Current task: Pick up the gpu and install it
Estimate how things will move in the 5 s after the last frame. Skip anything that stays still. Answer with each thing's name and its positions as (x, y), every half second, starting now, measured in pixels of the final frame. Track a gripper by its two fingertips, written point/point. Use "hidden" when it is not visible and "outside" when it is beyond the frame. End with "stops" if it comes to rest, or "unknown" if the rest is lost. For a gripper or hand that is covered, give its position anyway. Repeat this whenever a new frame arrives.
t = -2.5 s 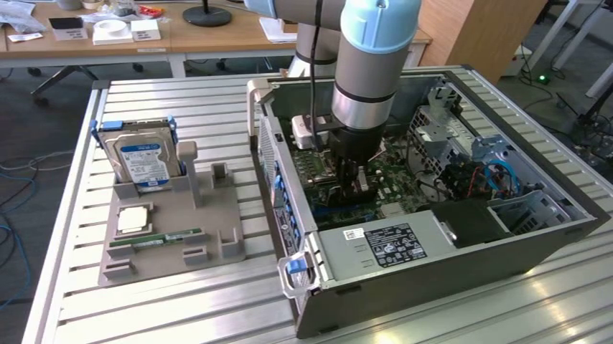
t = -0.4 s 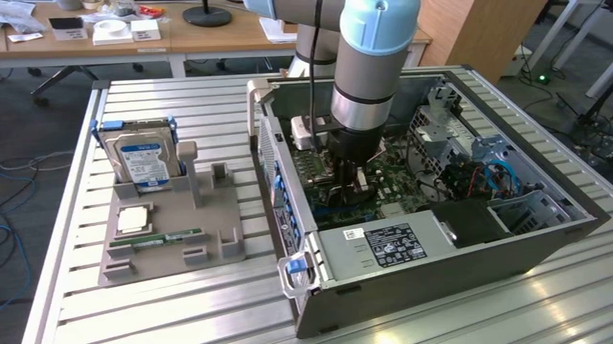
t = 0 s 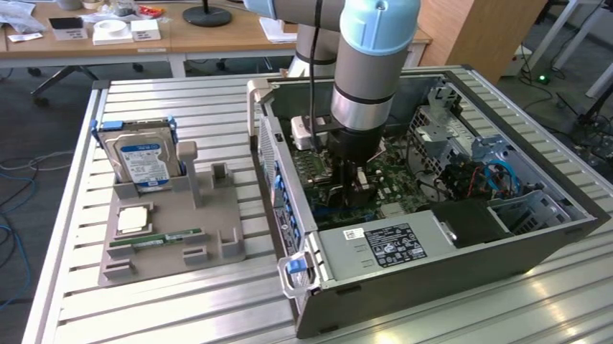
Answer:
gripper: (336, 182)/(344, 204) (336, 181)/(344, 205) (336, 179)/(345, 203) (337, 175)/(346, 199) (338, 170)/(348, 195) (340, 165)/(350, 189) (342, 159)/(352, 183) stops

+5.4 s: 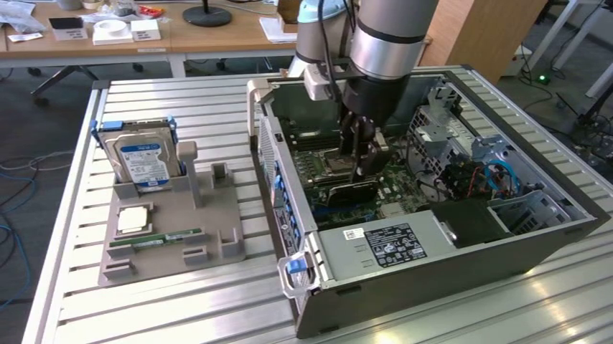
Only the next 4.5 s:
gripper: (344, 154)/(354, 179) (345, 149)/(356, 173) (347, 143)/(358, 168) (348, 138)/(360, 162) (349, 136)/(360, 161) (349, 136)/(360, 161) (349, 136)/(360, 161) (349, 137)/(360, 161) (351, 144)/(357, 156) (353, 148)/(354, 152)

